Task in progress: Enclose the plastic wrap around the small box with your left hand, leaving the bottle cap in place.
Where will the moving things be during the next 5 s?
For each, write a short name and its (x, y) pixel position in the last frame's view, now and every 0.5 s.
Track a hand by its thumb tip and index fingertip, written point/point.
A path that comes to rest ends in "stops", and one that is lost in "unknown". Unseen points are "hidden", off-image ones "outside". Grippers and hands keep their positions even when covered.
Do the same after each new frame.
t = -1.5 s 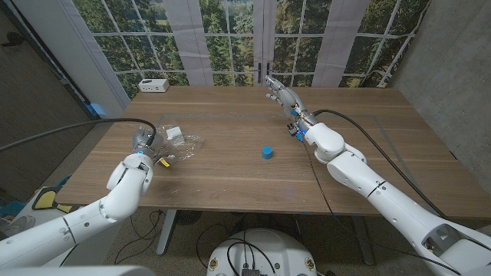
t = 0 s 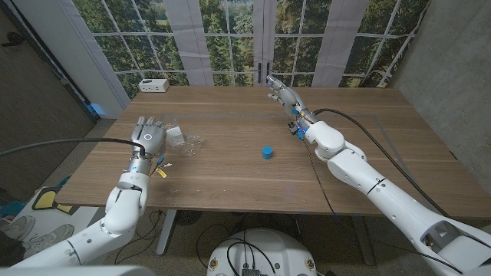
left robot hand: (169, 128)/(161, 122) (172, 127)/(165, 118) (176, 127)/(168, 114) (179, 129)/(172, 113) (182, 133)/(177, 117) (179, 132)/(174, 116) (172, 126)/(168, 109) (163, 120)/(155, 106) (156, 128)/(144, 110) (150, 133)/(140, 112) (147, 133)/(140, 114)

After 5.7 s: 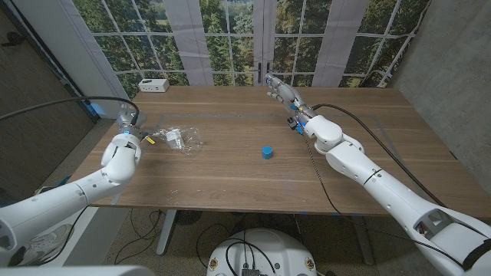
clear plastic wrap: (179, 140) (179, 140) (179, 140) (180, 141) (179, 145) (179, 148) (178, 151) (177, 153) (177, 155) (178, 156) (180, 157)
small white box: (175, 139) (175, 139) (175, 139) (175, 140) (177, 140) (179, 143) (179, 145) (178, 148) (177, 151) (178, 153) (180, 154)
left robot hand: (150, 132)/(145, 116) (157, 132)/(151, 119) (164, 133)/(159, 118) (171, 129)/(169, 111) (182, 130)/(179, 111) (184, 136)/(179, 115) (185, 141)/(178, 121) (181, 143)/(175, 129) (177, 145)/(171, 137) (174, 144)/(169, 139) (174, 142)/(168, 140)

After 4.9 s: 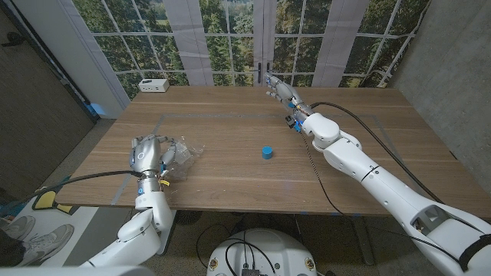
left robot hand: (173, 141)/(167, 139) (175, 148)/(171, 143) (178, 155)/(175, 148) (180, 161)/(179, 152) (180, 164)/(179, 155) (175, 167)/(176, 155) (171, 174)/(174, 160) (166, 179)/(170, 165) (165, 170)/(166, 161) (165, 157)/(164, 150) (165, 149)/(164, 144)
right robot hand: (267, 93)/(267, 74) (267, 95)/(267, 76) (266, 97)/(266, 78) (267, 99)/(267, 80) (268, 101)/(267, 82) stops

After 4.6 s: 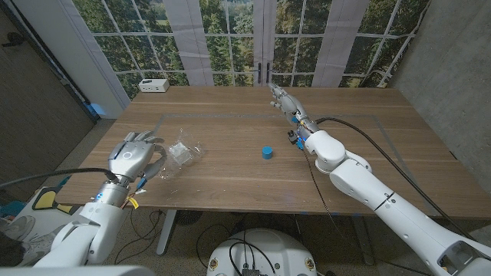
left robot hand: (165, 154)/(163, 148) (166, 148)/(165, 143) (172, 149)/(161, 138) (167, 161)/(155, 157) (161, 167)/(147, 158) (154, 170)/(137, 153) (148, 174)/(127, 148) (149, 171)/(132, 149) (155, 169)/(149, 158) (159, 171)/(152, 160) (159, 174)/(153, 160)

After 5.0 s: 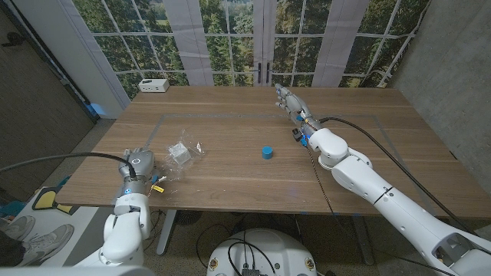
left robot hand: (159, 174)/(153, 160) (159, 163)/(158, 155) (166, 158)/(156, 154) (165, 163)/(151, 150) (163, 166)/(151, 149) (165, 165)/(156, 150) (167, 163)/(161, 150) (165, 158)/(160, 149) (163, 150)/(158, 146) (167, 144)/(162, 140) (174, 145)/(169, 137)

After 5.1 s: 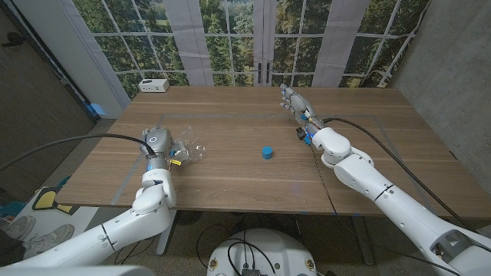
left robot hand: (175, 146)/(170, 136) (180, 146)/(175, 137) (185, 146)/(183, 136) (185, 145)/(180, 137) (183, 149)/(177, 142) (182, 158)/(178, 148) (175, 168)/(176, 153) (169, 177)/(174, 155) (164, 180)/(172, 161) (164, 173)/(170, 159) (166, 161)/(170, 151)

